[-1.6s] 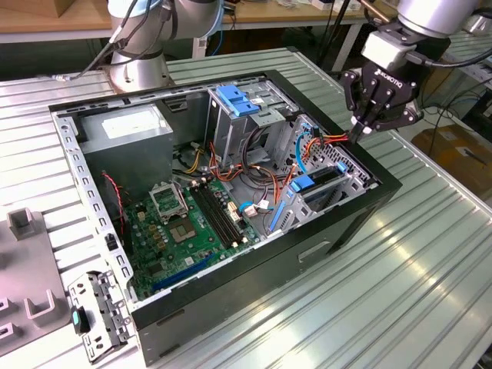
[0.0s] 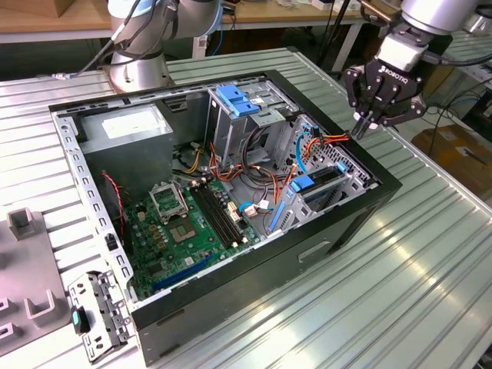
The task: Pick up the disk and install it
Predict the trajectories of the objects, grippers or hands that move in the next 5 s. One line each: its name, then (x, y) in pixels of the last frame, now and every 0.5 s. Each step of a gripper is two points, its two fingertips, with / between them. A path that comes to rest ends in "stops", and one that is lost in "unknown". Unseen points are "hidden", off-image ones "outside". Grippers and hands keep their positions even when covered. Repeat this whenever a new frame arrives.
gripper: (359, 132)/(360, 132) (354, 128)/(362, 132) (354, 128)/(362, 132) (353, 129)/(362, 133) (348, 128)/(365, 135) (346, 131)/(362, 136) (344, 132)/(360, 137) (343, 134)/(359, 137) (349, 135)/(353, 136) stops

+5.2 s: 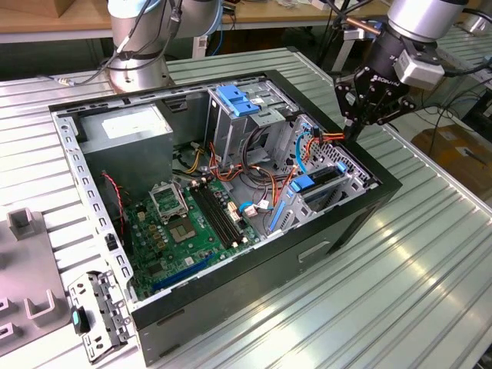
black SATA power connector: (348, 137) (348, 137) (347, 137) (346, 138) (346, 138) (345, 138) (344, 138) (343, 139) (342, 139) stops

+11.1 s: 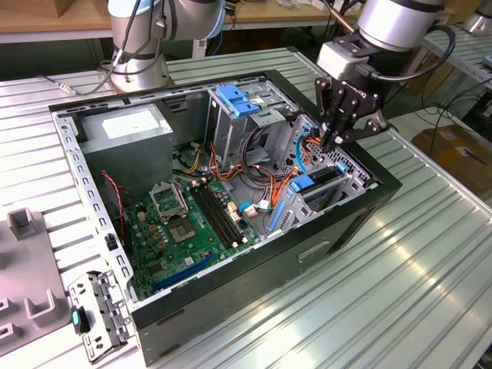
black SATA power connector: (325, 147) (328, 153) (328, 155) (327, 156) (327, 157) (327, 158) (327, 158) (324, 161) stops
gripper: (328, 144)/(331, 146) (331, 149)/(334, 152) (330, 152)/(333, 155) (330, 153)/(333, 156) (331, 154)/(334, 157) (331, 155)/(334, 157) (330, 155)/(333, 158) stops

